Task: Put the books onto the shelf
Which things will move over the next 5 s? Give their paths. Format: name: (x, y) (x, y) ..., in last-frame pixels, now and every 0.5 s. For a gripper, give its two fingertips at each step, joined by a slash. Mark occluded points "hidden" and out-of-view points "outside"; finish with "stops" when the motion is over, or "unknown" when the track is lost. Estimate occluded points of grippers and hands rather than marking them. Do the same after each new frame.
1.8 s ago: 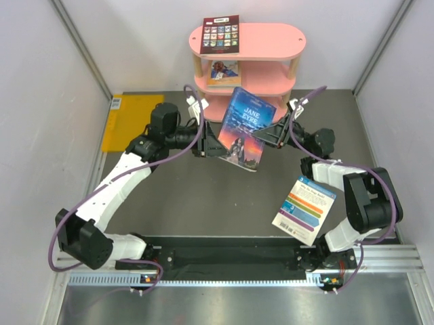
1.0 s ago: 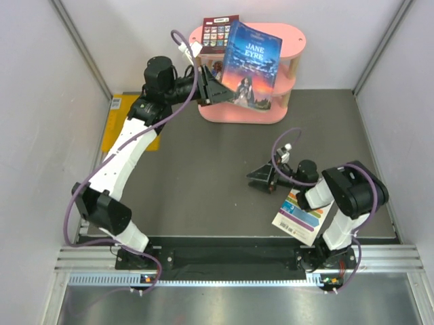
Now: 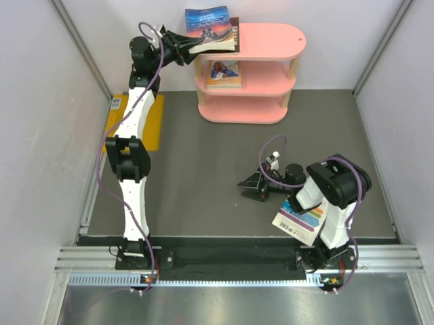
blue Jane Eyre book: (210, 30) (212, 29) (214, 30) (214, 33) (214, 36) (213, 37) (212, 38) (212, 38) (212, 38) (212, 38) (216, 38)
robot's left gripper: (204, 44)/(202, 38) (205, 45)/(204, 39) (207, 48)/(202, 32) (207, 49)/(203, 30) (207, 53)/(204, 34) (207, 54)/(206, 37) (203, 62)/(203, 45) (192, 69)/(193, 53) (178, 59)/(179, 57) (178, 46)/(178, 46) (192, 45)/(192, 45)
robot's right gripper: (237, 185)/(241, 192) (235, 185)/(240, 193) (235, 184)/(239, 192) (235, 184)/(239, 191) (232, 127)/(245, 120) (240, 114)/(261, 109) (242, 122)/(264, 116) (241, 131)/(262, 125) (241, 141)/(261, 137) (242, 167)/(260, 163) (238, 173)/(255, 171)

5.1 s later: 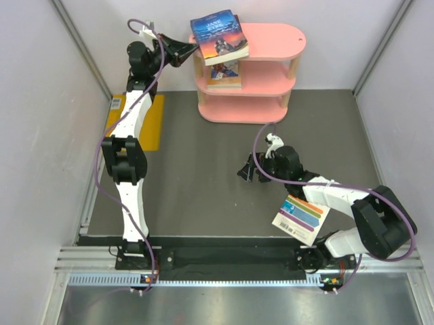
robot's left gripper: (196, 45)/(196, 45) (197, 44)/(197, 44) (216, 54)/(216, 54) (222, 72)/(222, 72) (223, 62)/(223, 62) (221, 68)/(221, 68) (214, 64)/(214, 64) (207, 62)/(207, 62) (206, 94)/(206, 94) (234, 148)/(235, 148) (272, 198)/(272, 198)
robot's right gripper: (238, 173)/(255, 171) (238, 173)/(254, 171) (237, 174)/(254, 172) (237, 175)/(254, 174) (237, 176)/(253, 174) (237, 176)/(253, 174) (237, 176)/(253, 174) (237, 176)/(253, 175) (238, 174)/(254, 172) (255, 160)/(273, 162) (293, 169)/(311, 179)

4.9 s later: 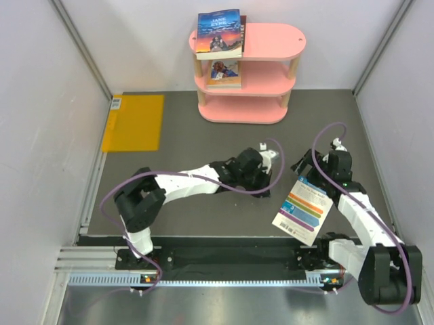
white book with colourful stripes: (304, 211) (304, 211) (304, 211) (304, 211) (304, 211) (304, 211) (305, 211) (306, 211) (305, 210) (296, 203) (276, 174)
robot's left gripper: (269, 195)/(270, 195) (271, 202)/(275, 204) (269, 196)/(283, 206) (272, 198)/(286, 208) (278, 199)/(293, 209) (285, 205)/(296, 212) (287, 205)/(296, 210) (295, 205)/(303, 209) (297, 211)/(297, 211) (286, 202)/(286, 202) (271, 177)/(271, 177)
robot's right gripper: (293, 168)/(310, 178) (304, 189)/(304, 189) (315, 205)/(315, 205) (319, 211)/(319, 211) (318, 210)/(318, 210) (318, 209)/(318, 209) (318, 209)/(318, 209) (317, 209)/(317, 209) (317, 208)/(317, 208) (300, 181)/(310, 190) (285, 176)/(298, 188)

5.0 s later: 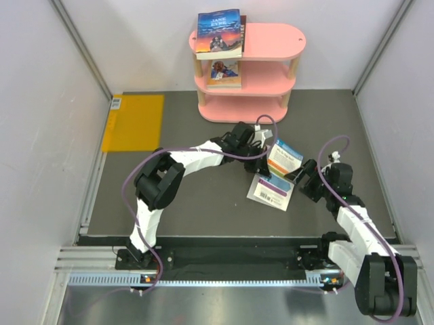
white book with colourful stripes: (276, 174) (279, 167) (277, 165) (276, 160) (278, 148) (279, 141) (278, 141) (276, 141) (266, 126) (278, 87) (258, 43)
robot's left gripper: (271, 177)/(271, 177) (273, 170)/(273, 170) (267, 172)/(267, 172) (257, 177)/(262, 178) (240, 172)/(253, 174) (246, 169)/(256, 167) (260, 166)/(266, 164) (265, 162)/(265, 162) (256, 148)/(256, 148) (258, 113)/(258, 113) (248, 76)/(248, 76)
robot's right gripper: (286, 176)/(299, 187) (281, 171)/(290, 178) (285, 170)/(285, 170) (285, 161)/(285, 161) (288, 149)/(288, 149) (287, 144)/(287, 144) (283, 146)/(283, 146) (285, 146)/(285, 146) (282, 148)/(284, 150) (278, 162)/(282, 165) (268, 180)/(274, 182)

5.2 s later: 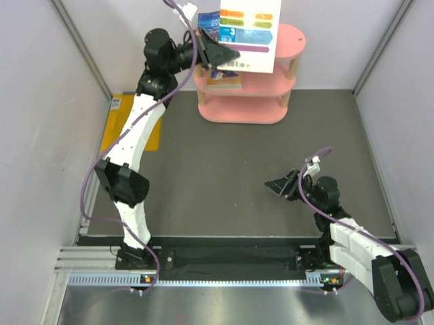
white book with colourful stripes: (250, 24) (223, 11) (211, 21) (214, 32) (211, 35) (207, 37) stops
robot's left gripper: (238, 53)/(238, 53) (215, 39)/(215, 39) (206, 33)/(206, 33) (206, 41)/(202, 24) (203, 47)/(200, 31) (198, 57)/(195, 41) (199, 66)/(197, 50) (182, 62)/(178, 50) (160, 69)/(160, 68) (165, 64)/(165, 64) (177, 69)/(177, 69)

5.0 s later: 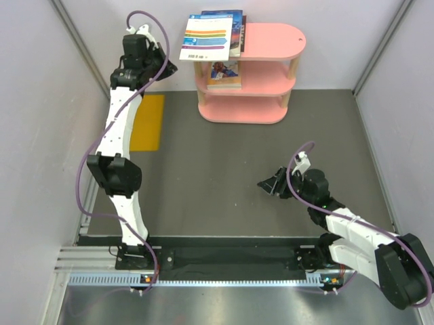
white book with colourful stripes: (207, 37) (207, 37) (212, 35) (214, 34) (214, 33) (214, 32) stops
robot's left gripper: (176, 69)/(176, 69) (184, 65)/(184, 65) (189, 57)/(189, 57) (193, 56)/(193, 56) (194, 49)/(194, 49) (190, 58)/(190, 58) (180, 75)/(180, 75) (179, 65)/(179, 65) (185, 60)/(185, 60) (189, 54)/(189, 54) (191, 53)/(191, 53)

